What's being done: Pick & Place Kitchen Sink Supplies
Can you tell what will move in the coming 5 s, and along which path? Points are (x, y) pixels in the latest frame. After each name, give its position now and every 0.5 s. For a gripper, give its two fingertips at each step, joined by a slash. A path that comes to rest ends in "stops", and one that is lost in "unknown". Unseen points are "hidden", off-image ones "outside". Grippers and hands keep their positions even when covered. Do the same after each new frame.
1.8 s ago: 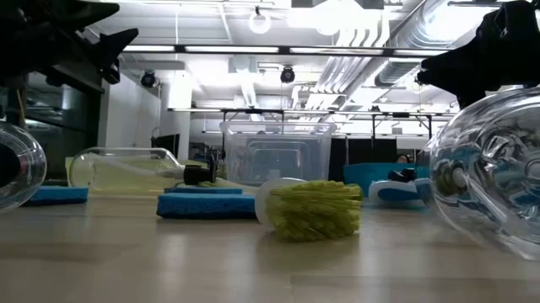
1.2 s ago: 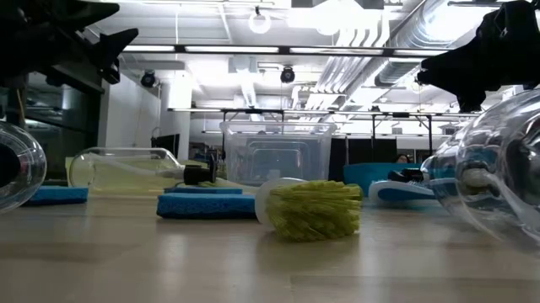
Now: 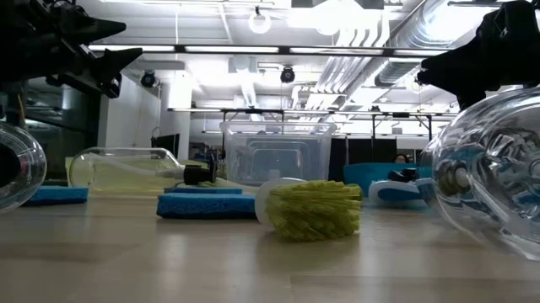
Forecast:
clear soap dispenser with black pump: (495, 172) (507, 172) (499, 172) (495, 172) (495, 172) (495, 172) (497, 172) (504, 172) stops
robot's right gripper: (421, 66)/(418, 76) (418, 64)/(417, 75) (406, 63)/(405, 67) (382, 102)/(377, 104) (409, 130)/(395, 133) (421, 168)/(402, 166) (421, 181)/(403, 177) (431, 194)/(411, 188) (428, 194)/(409, 188) (423, 193)/(410, 188) (419, 191)/(410, 187)

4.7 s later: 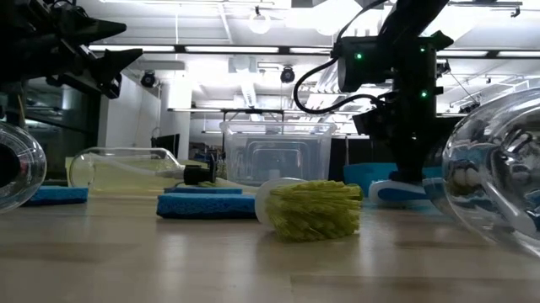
clear soap dispenser with black pump: (448, 173) (445, 167) (417, 141) (389, 114) (404, 117) (427, 130) (424, 132) (427, 139) (435, 146) (435, 150) (430, 154)
robot's right gripper: (421, 193)/(411, 189) (404, 181)/(397, 178) (361, 137)/(359, 134) (354, 87)/(360, 86) (388, 83)/(399, 82) (412, 101)/(425, 100) (411, 98)/(423, 98) (414, 113)/(427, 113) (427, 118)/(440, 118) (424, 123)/(439, 123) (419, 124)/(437, 123)

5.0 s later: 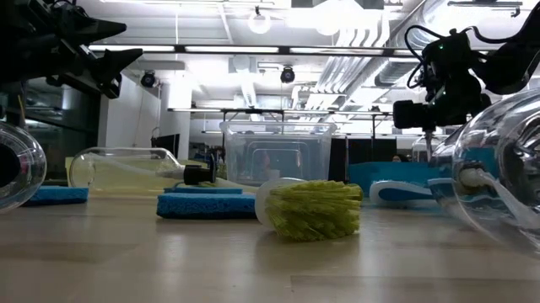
clear soap dispenser with black pump: (430, 154) (417, 152) stops
robot's right gripper: (419, 124)/(437, 123) (416, 119)/(438, 116) (418, 122)/(440, 118) (420, 125)/(442, 120) (412, 120)/(433, 114) (408, 120)/(429, 114) (408, 125)/(429, 120) (409, 127)/(432, 125) (410, 127)/(433, 124) (411, 112)/(434, 109) (380, 95)/(397, 96)

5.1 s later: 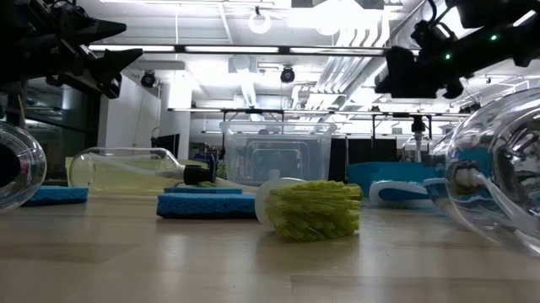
clear soap dispenser with black pump: (502, 172) (502, 172) (502, 172) (501, 172) (500, 172) (500, 172) (500, 172) (495, 172) (481, 171) (438, 151) (388, 125)
green bristle dish brush: (297, 208) (297, 208) (297, 208) (297, 208) (297, 208) (297, 208) (297, 208) (297, 208) (297, 208) (287, 207) (274, 206)
robot's right gripper: (374, 91)/(389, 95) (363, 75)/(374, 82) (364, 65)/(370, 77) (454, 83)/(419, 95) (465, 111)/(413, 113) (479, 157)/(418, 156) (487, 174)/(423, 173) (481, 188)/(417, 185) (458, 190)/(416, 186) (452, 189)/(421, 186) (443, 173)/(417, 171)

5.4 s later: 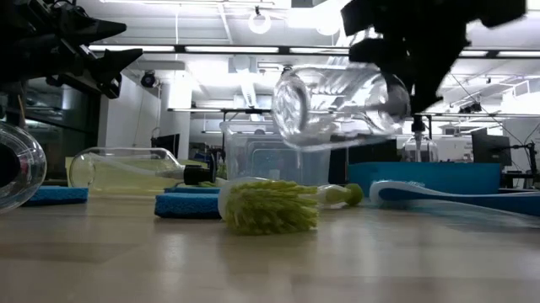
clear soap dispenser with black pump: (348, 105) (346, 92) (342, 101) (375, 133) (382, 135) (379, 128) (340, 113) (296, 85) (262, 66) (253, 66) (254, 69)
robot's left gripper: (141, 55)/(127, 34) (141, 55)/(127, 33) (141, 55)/(127, 33) (141, 55)/(127, 33) (141, 55)/(127, 33) (141, 55)/(127, 33) (141, 55)/(127, 33) (140, 64)/(126, 44) (136, 59)/(117, 43) (146, 67)/(128, 54) (178, 72)/(158, 49)
robot's right gripper: (421, 111)/(404, 111) (415, 88)/(409, 90) (411, 96)/(410, 97) (451, 117)/(449, 117) (452, 113)/(446, 113) (452, 112)/(445, 111) (414, 115)/(409, 115) (367, 100)/(365, 103) (327, 93)/(329, 98) (323, 97)/(324, 101) (325, 99)/(326, 103)

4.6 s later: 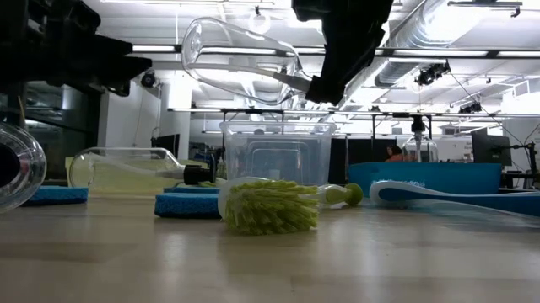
clear soap dispenser with black pump: (253, 67) (254, 69) (273, 74) (271, 86) (255, 99) (244, 104) (242, 103) (241, 103) (244, 98) (247, 61) (247, 17)
robot's left gripper: (150, 66)/(133, 53) (186, 78)/(166, 53) (221, 92)/(203, 68) (223, 85)/(205, 57) (226, 90)/(212, 64) (229, 102)/(217, 80) (227, 103)/(217, 84) (227, 103)/(217, 85) (227, 106)/(218, 89) (240, 66)/(231, 45) outside
robot's right gripper: (322, 97)/(324, 101) (325, 99)/(326, 103) (342, 107)/(343, 109) (338, 108)/(340, 109) (319, 120)/(321, 120) (312, 118)/(315, 119) (310, 117)/(312, 118) (311, 117)/(313, 118) (313, 96)/(314, 101) (346, 49)/(347, 54) (343, 34)/(351, 35)

